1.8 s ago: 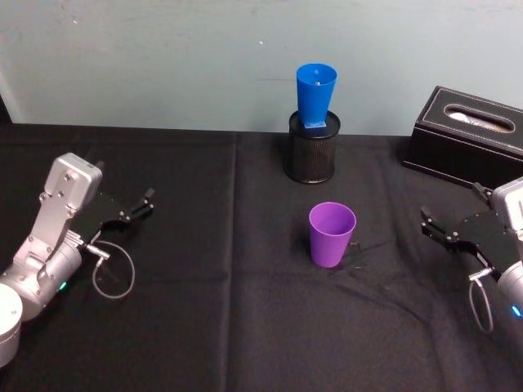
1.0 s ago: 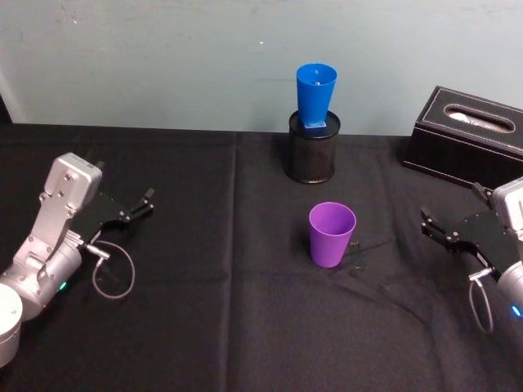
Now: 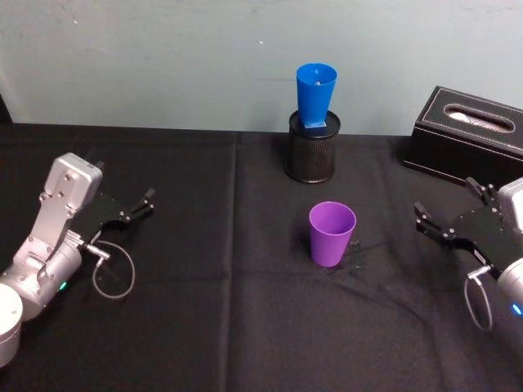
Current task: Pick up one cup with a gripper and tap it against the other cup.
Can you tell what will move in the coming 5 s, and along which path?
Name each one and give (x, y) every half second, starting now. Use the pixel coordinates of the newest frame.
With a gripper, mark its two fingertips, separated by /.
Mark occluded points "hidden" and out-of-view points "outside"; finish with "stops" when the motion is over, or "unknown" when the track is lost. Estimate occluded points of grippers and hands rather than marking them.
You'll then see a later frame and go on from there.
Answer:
purple plastic cup: (331, 234) (331, 234) (331, 234) (331, 234) (331, 234) (329, 232) (329, 232) (330, 228) (328, 207) (326, 165) (329, 148)
robot's right gripper: (418, 208)/(466, 183) (389, 242)/(430, 211) (356, 266)/(389, 233) (329, 256)/(362, 226) (312, 242)/(345, 213) (303, 236)/(335, 208) (303, 236)/(335, 207) (306, 232)/(331, 210) (303, 211)/(327, 188) (300, 162)/(325, 141) (301, 143)/(327, 122)

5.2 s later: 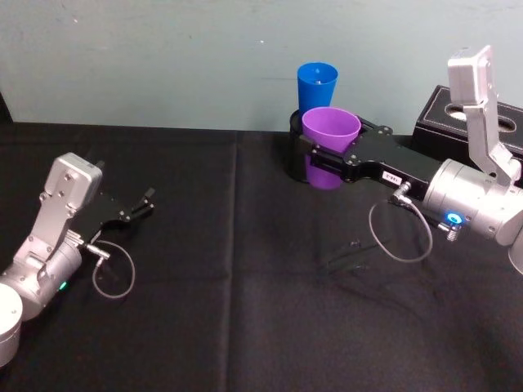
purple plastic cup: (329, 146) (329, 147) (328, 147) (328, 147) (331, 121) (329, 109) (326, 100) (324, 96) (324, 87) (323, 84) (323, 78)
robot's right gripper: (301, 143)/(327, 122) (301, 144)/(327, 122) (301, 144)/(327, 123) (300, 144)/(326, 122) (303, 118)/(330, 100) (304, 102)/(331, 88) (301, 91)/(328, 78) (299, 89)/(327, 75) (300, 80)/(327, 67) (299, 77)/(327, 64) (299, 71)/(327, 58)

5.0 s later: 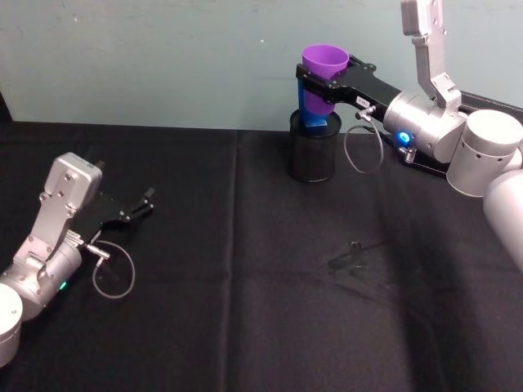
purple plastic cup: (323, 78) (324, 77) (324, 77) (324, 77) (324, 75) (322, 72) (321, 72) (321, 73) (321, 75) (320, 81) (322, 92)
robot's right gripper: (299, 71)/(327, 58) (300, 69)/(328, 57) (300, 69)/(328, 57) (300, 69)/(328, 57) (300, 68)/(328, 55) (299, 65)/(327, 51) (297, 65)/(326, 52) (298, 66)/(326, 53) (297, 66)/(326, 53) (295, 75)/(323, 61) (296, 85)/(324, 70)

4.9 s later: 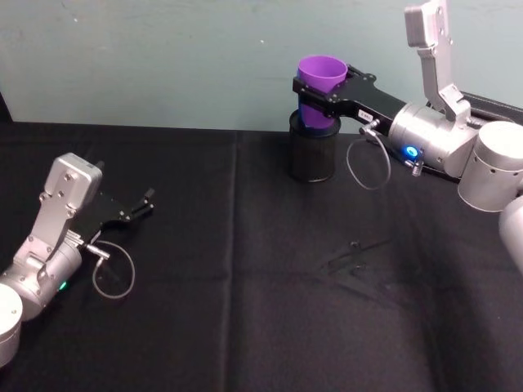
purple plastic cup: (320, 91) (329, 99) (337, 127) (339, 167) (338, 207) (336, 219) (334, 231) (332, 237) stops
robot's right gripper: (296, 84)/(323, 69) (304, 93)/(332, 78) (311, 123)/(338, 106) (313, 165)/(340, 145) (314, 205)/(341, 184) (310, 229)/(336, 210) (308, 237)/(333, 218) (308, 236)/(333, 217) (305, 227)/(330, 208) (305, 234)/(330, 214) (306, 240)/(331, 222)

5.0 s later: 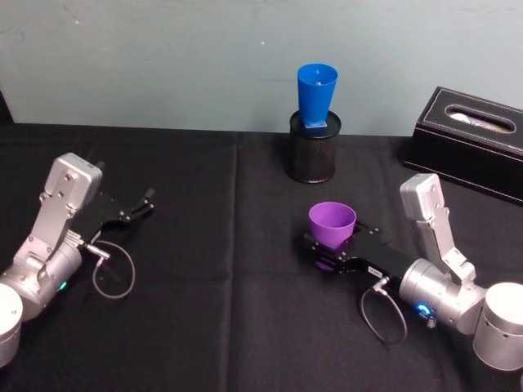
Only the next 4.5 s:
robot's right gripper: (306, 240)/(331, 222) (305, 241)/(332, 221) (302, 244)/(336, 219) (306, 236)/(341, 211) (310, 223)/(346, 197) (316, 211)/(354, 188) (375, 184)/(421, 178) (394, 200)/(441, 198) stops

